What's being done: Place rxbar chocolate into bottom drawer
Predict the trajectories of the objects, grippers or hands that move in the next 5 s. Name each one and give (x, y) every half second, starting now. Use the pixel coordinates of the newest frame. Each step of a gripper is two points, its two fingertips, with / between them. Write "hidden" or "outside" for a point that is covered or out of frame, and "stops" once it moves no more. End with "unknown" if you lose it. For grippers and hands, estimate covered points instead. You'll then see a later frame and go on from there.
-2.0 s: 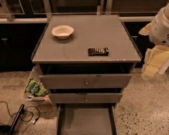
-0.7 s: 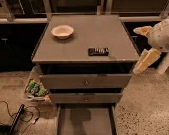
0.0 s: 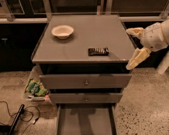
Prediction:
white robot gripper with yellow fingers: (126, 31)/(128, 68) (117, 32)/(118, 66) (109, 32)/(111, 63) (107, 33)/(109, 60) (105, 34)/(108, 59) (106, 39)/(109, 63) (106, 41)/(109, 65) (104, 37)/(107, 62) (103, 37)/(106, 61) (101, 44)/(104, 58) (102, 47)/(102, 56)

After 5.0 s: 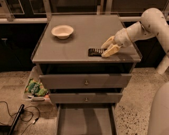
black rxbar chocolate bar: (98, 52) (98, 53) (99, 53) (102, 53) stops
white robot gripper with yellow fingers: (102, 47)/(102, 56) (101, 48)/(102, 56) (103, 48)/(103, 54) (105, 48)/(105, 51) (105, 47)/(105, 50) (105, 46)/(105, 51) (104, 42)/(105, 55) (107, 36)/(109, 60) (108, 35)/(110, 61) (108, 34)/(109, 59) (108, 34)/(108, 58)

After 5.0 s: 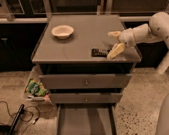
black rxbar chocolate bar: (102, 53) (102, 53) (102, 53) (102, 53) (101, 51) (102, 49) (102, 49) (102, 50) (105, 50) (110, 51) (116, 57)
white robot gripper with yellow fingers: (108, 34)/(108, 58) (109, 35)/(108, 58) (109, 36)/(108, 59) (108, 38)/(107, 57) (105, 43)/(104, 53) (104, 44)/(104, 52) (104, 44)/(104, 51) (105, 44)/(104, 52) (107, 44)/(107, 52) (113, 45)/(112, 54) (119, 51)/(119, 59)

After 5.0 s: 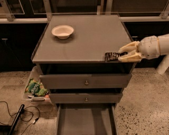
black rxbar chocolate bar: (116, 57) (122, 64) (123, 71) (123, 82) (118, 92) (113, 103) (109, 108) (104, 111) (99, 114) (96, 116) (94, 117)
white robot gripper with yellow fingers: (119, 51)/(119, 59) (124, 59)/(124, 67) (126, 67)/(126, 75) (126, 78)/(126, 86) (120, 88)/(120, 96) (115, 99)/(115, 106) (110, 104)/(111, 110) (105, 107)/(105, 114) (100, 111)/(100, 117) (97, 114)/(97, 119) (95, 115)/(95, 119)

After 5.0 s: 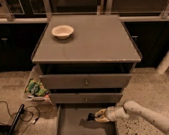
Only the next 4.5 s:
black rxbar chocolate bar: (94, 117) (90, 119) (84, 125) (84, 125) stops
white robot gripper with yellow fingers: (95, 115)/(95, 119) (90, 118)/(90, 120) (84, 123)/(84, 126) (84, 124)/(84, 127) (83, 125)/(83, 128) (85, 120)/(85, 131) (86, 115)/(88, 134) (89, 113)/(90, 134) (100, 110)/(99, 134) (108, 107)/(106, 134)

